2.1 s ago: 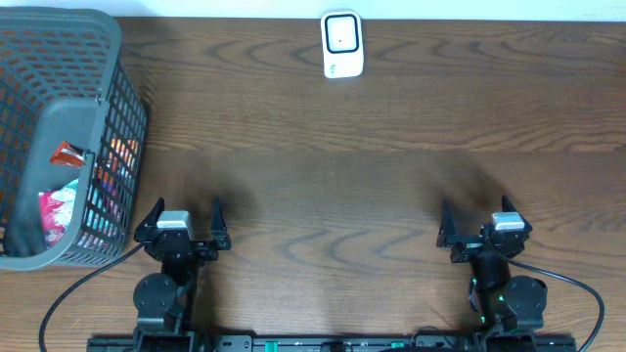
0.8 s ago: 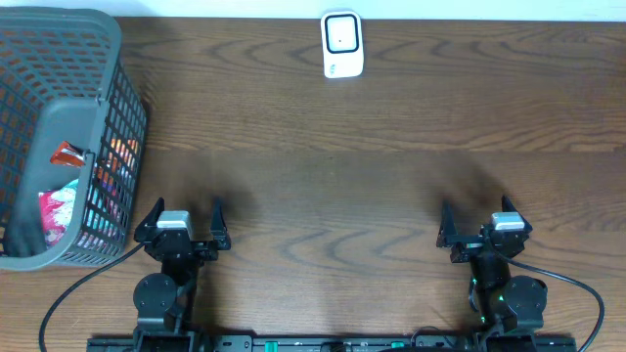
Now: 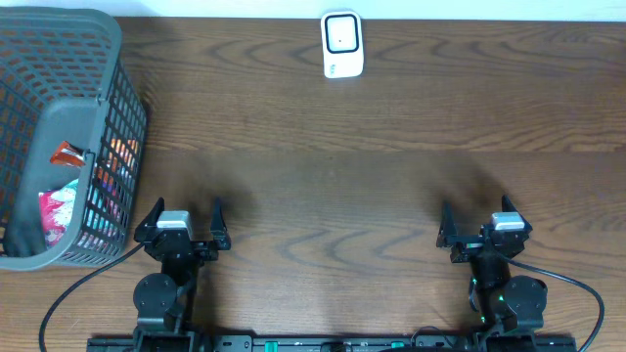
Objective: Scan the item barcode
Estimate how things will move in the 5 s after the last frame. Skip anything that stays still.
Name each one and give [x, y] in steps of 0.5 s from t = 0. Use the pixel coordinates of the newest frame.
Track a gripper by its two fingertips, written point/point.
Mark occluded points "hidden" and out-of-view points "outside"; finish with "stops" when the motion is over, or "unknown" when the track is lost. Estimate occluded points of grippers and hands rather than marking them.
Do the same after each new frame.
robot's left gripper: [164, 200]/[216, 200] [190, 202]/[227, 198] [177, 180]/[219, 204] [44, 99]/[121, 89] outside/[0, 30] outside [3, 178]/[56, 149] [40, 211]/[87, 181] [60, 220]/[104, 188] [65, 218]/[107, 188] [89, 207]/[95, 202]

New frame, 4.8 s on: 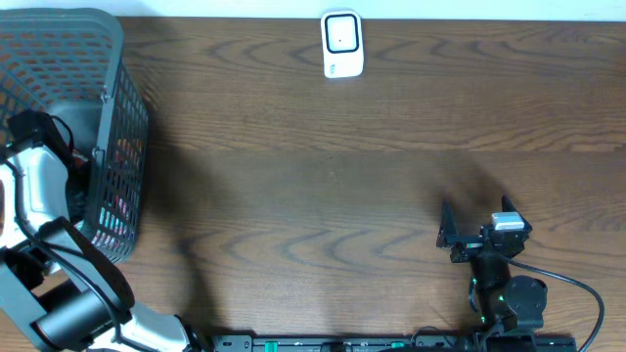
teal wrapped packet: hidden [67, 196] [37, 115] [177, 84] [290, 104] [340, 137] [379, 162] stops
robot's left gripper: [84, 214]/[108, 197] [62, 183]/[66, 180] [5, 111]/[10, 106] [174, 48]/[180, 46] [289, 102]/[295, 103] [329, 141]/[358, 149] [275, 85]/[322, 94] [38, 89]/[96, 64] outside/[43, 114] [20, 212]/[52, 173] [51, 218]/[73, 177]

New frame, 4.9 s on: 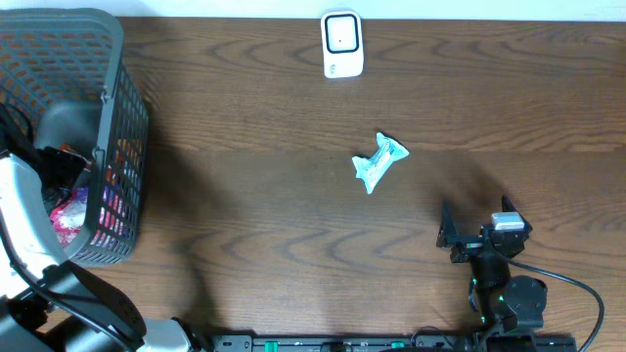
pink and purple pouch: [83, 216] [83, 216] [83, 216] [83, 216] [83, 216] [83, 216] [71, 203] [40, 169] [54, 112] [191, 75] [326, 116]
robot's left gripper: [48, 217]/[72, 176] [66, 230]/[77, 188] [75, 232]/[84, 198] [80, 213]/[80, 211] [34, 202]/[39, 175] [79, 224]/[93, 183] [92, 213]/[93, 210] [48, 177]/[50, 173] [32, 90]/[34, 86] [239, 76]/[243, 76] [327, 126]/[331, 127]

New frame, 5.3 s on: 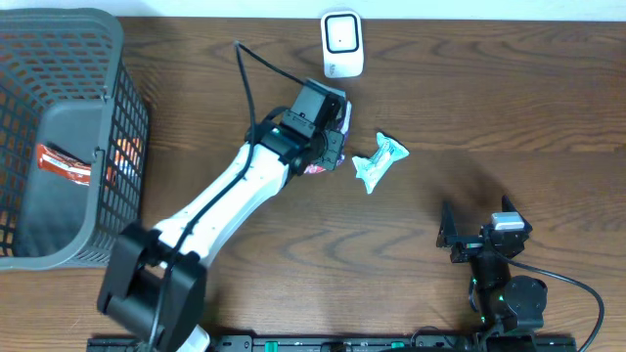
pink and purple pouch: [326, 140] [327, 155] stops
red-brown snack bar: [76, 169] [76, 169] [76, 169] [76, 169] [76, 169] [76, 169] [76, 169] [79, 173] [37, 127] [154, 127] [271, 127]
robot's left gripper: [323, 139]/[328, 141] [309, 120]/[341, 128] [101, 80]/[165, 58] outside/[21, 108] [20, 187]/[51, 141] [48, 181]/[77, 144] [69, 186]/[90, 159] [81, 178]/[83, 177] [25, 108]/[25, 106] [233, 77]/[235, 76] [314, 125]/[316, 125]

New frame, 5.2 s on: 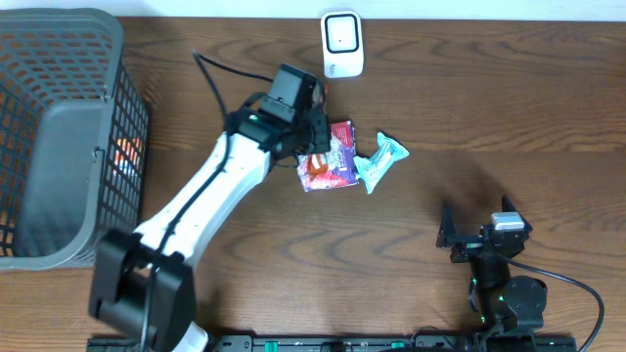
red-brown snack bar: [318, 127] [348, 121] [361, 137] [366, 143] stops
small orange and white packet: [126, 155] [126, 155] [126, 155] [126, 155] [126, 155] [126, 155] [126, 155] [126, 155] [126, 155] [116, 157] [99, 158]
robot's left gripper: [322, 135]/[324, 134] [348, 124]/[352, 124] [350, 135]/[365, 134] [296, 66]/[327, 64] [70, 79]/[112, 47] outside/[21, 114] [39, 200]/[74, 158] [60, 202]/[91, 161] [68, 172]/[97, 138] [107, 167]/[136, 145] [126, 153]/[128, 151]

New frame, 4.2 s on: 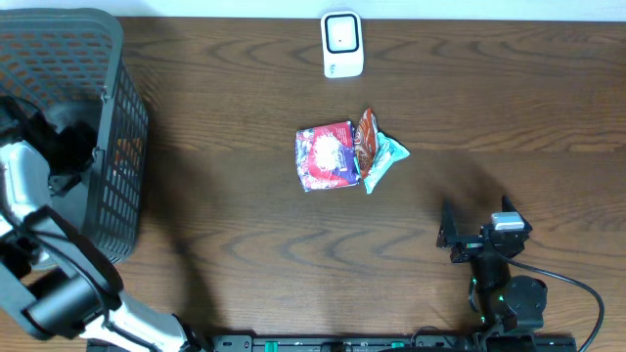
small orange and white packet: [126, 155] [109, 157] [92, 159] [59, 119] [175, 91] [326, 112] [366, 132] [367, 138] stops
robot's left gripper: [81, 171]/[109, 142] [113, 163]/[138, 147] [122, 155]/[124, 153] [28, 120]/[30, 117] [183, 47]/[185, 45] [321, 103]/[324, 103] [363, 122]/[369, 122] [343, 127]/[371, 130] [244, 97]/[278, 96] [166, 127]/[198, 120] [135, 167]/[161, 162]

